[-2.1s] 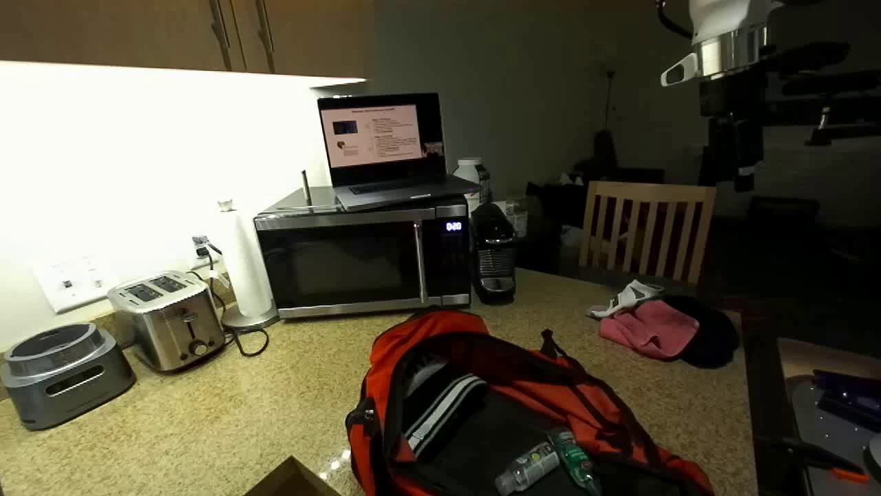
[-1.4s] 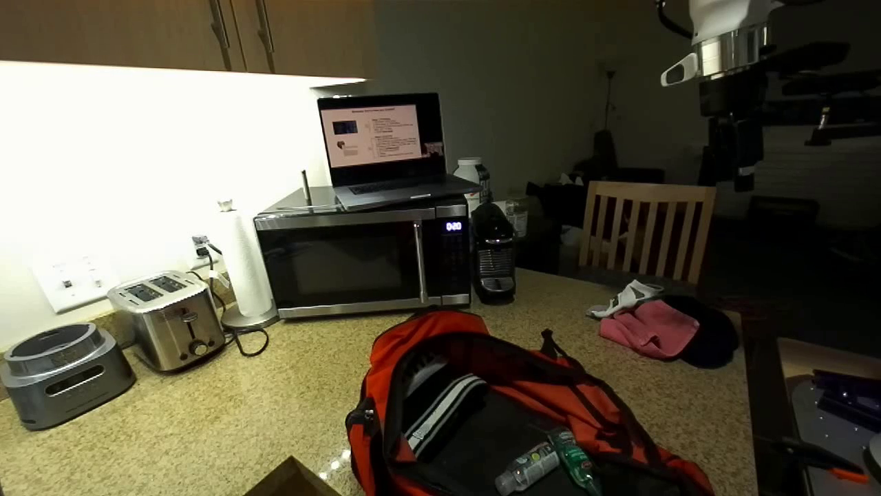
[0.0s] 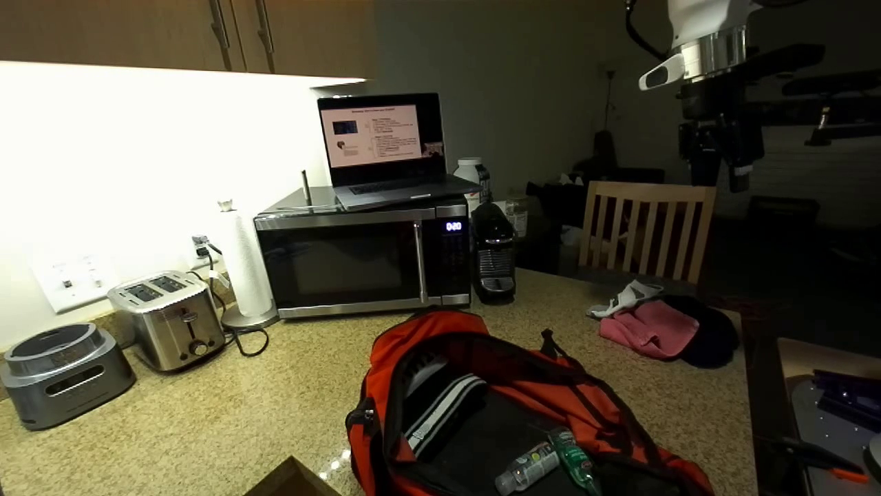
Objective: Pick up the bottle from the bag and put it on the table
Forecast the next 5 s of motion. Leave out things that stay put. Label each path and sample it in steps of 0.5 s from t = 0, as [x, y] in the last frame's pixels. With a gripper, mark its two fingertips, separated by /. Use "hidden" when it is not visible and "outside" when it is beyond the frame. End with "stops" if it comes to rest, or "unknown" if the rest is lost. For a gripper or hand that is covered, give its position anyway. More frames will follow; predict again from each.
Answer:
robot gripper: [739, 190]/[697, 183] [736, 188]/[691, 184] [734, 186]/[685, 184] [732, 185]/[683, 185] [732, 185]/[683, 185] [732, 184]/[683, 185] [717, 182]/[669, 180] [644, 186]/[613, 183] [575, 192]/[562, 186] [558, 193]/[548, 187] [542, 194]/[535, 189]

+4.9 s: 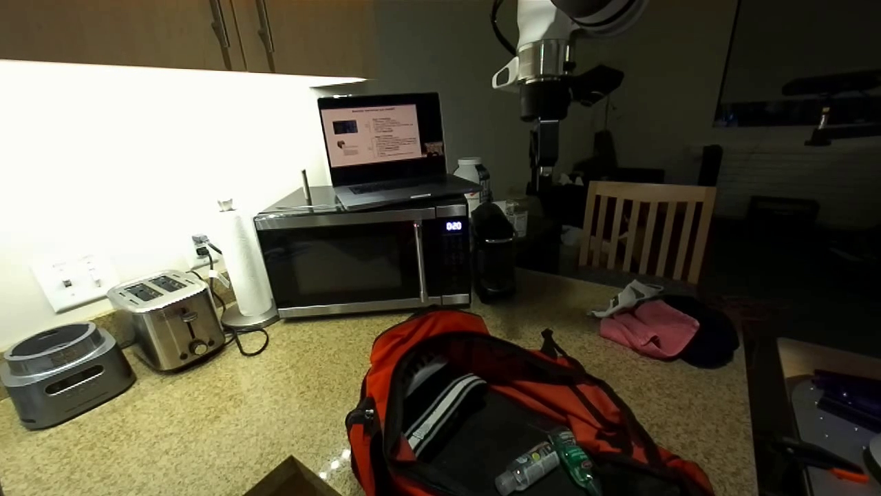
robot gripper: [542, 194]/[535, 189] [542, 194]/[535, 189] [542, 195]/[535, 189] [537, 206]/[529, 199] [518, 256]/[509, 244] [508, 302]/[497, 286] [489, 328]/[483, 308] [507, 312]/[488, 295] [520, 326]/[498, 312] [531, 348]/[507, 336] [553, 366]/[533, 351]

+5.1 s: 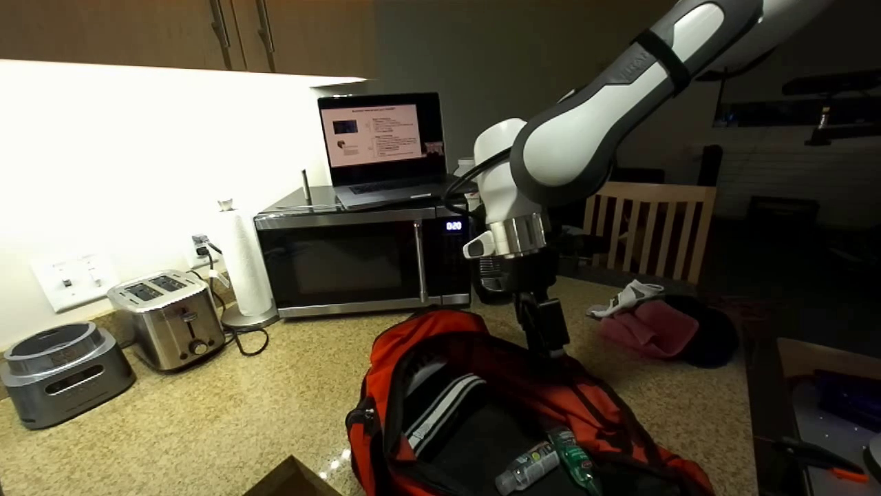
robot gripper: [556, 368]/[537, 353] [567, 359]/[545, 341] [578, 349]/[554, 330] [582, 346]/[557, 325] [582, 346]/[557, 325] [582, 346]/[557, 325] [561, 368]/[538, 348] [538, 392]/[518, 373] [526, 415]/[507, 394] [526, 412]/[508, 394] [527, 423]/[506, 402]

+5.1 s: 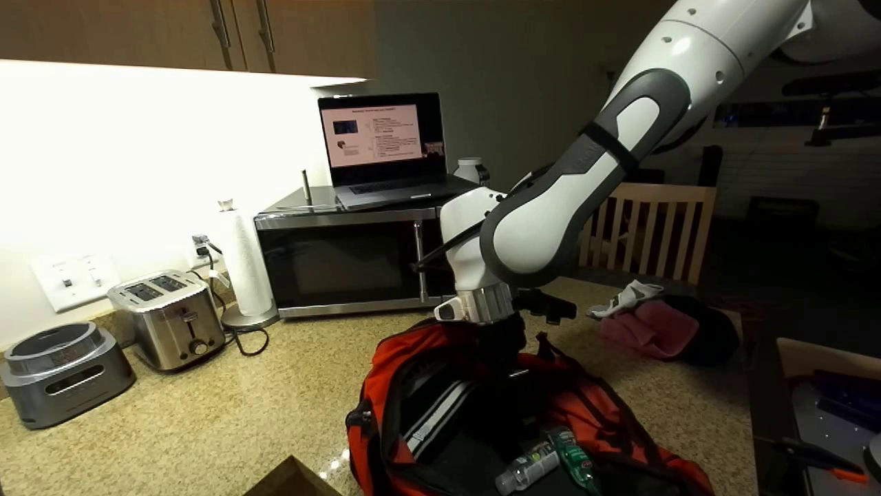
robot gripper: [527, 424]/[505, 404] [530, 432]/[508, 410] [533, 440]/[511, 417] [535, 448]/[514, 424] [535, 456]/[514, 432] [535, 463]/[515, 438] [535, 462]/[515, 437] [535, 462]/[515, 437] [534, 463]/[515, 438] [534, 465]/[517, 441] [536, 470]/[519, 446]

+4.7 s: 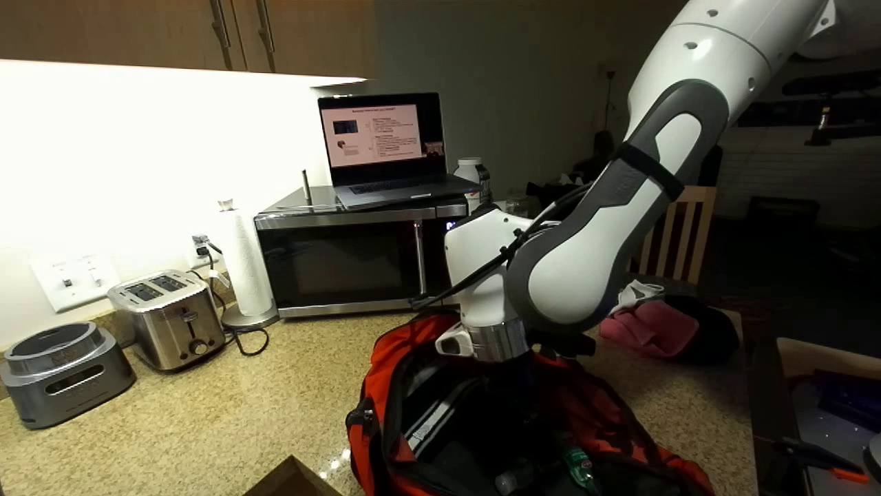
small clear plastic bottle: [529, 468] [529, 468] [529, 468] [529, 469] [535, 477] [542, 484] [555, 474] [565, 458] [568, 434] [570, 410] [576, 391]
robot gripper: [534, 466]/[518, 442] [537, 473]/[519, 448] [541, 480]/[520, 454] [544, 487]/[522, 461] [551, 491]/[529, 466] [557, 495]/[536, 472] [570, 486]/[554, 462] [580, 471]/[567, 447] [583, 449]/[573, 424] [586, 427]/[578, 400] [589, 410]/[585, 383]

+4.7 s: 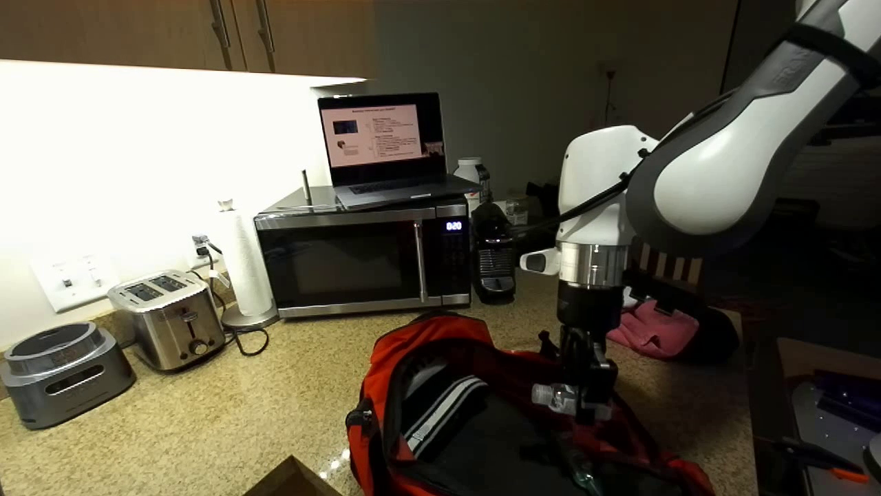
small clear plastic bottle: [571, 402] [578, 386] [585, 370] [591, 356] [591, 351] [585, 345] [579, 328] [580, 304] [585, 285] [591, 271] [596, 269]
robot gripper: [586, 420]/[580, 393] [591, 405]/[587, 377] [595, 391]/[595, 362] [599, 378]/[602, 349] [597, 371]/[602, 344] [592, 363]/[596, 338] [585, 345]/[590, 321] [581, 319]/[589, 297] [583, 298]/[593, 278] [587, 283]/[599, 265] [591, 279]/[605, 263]

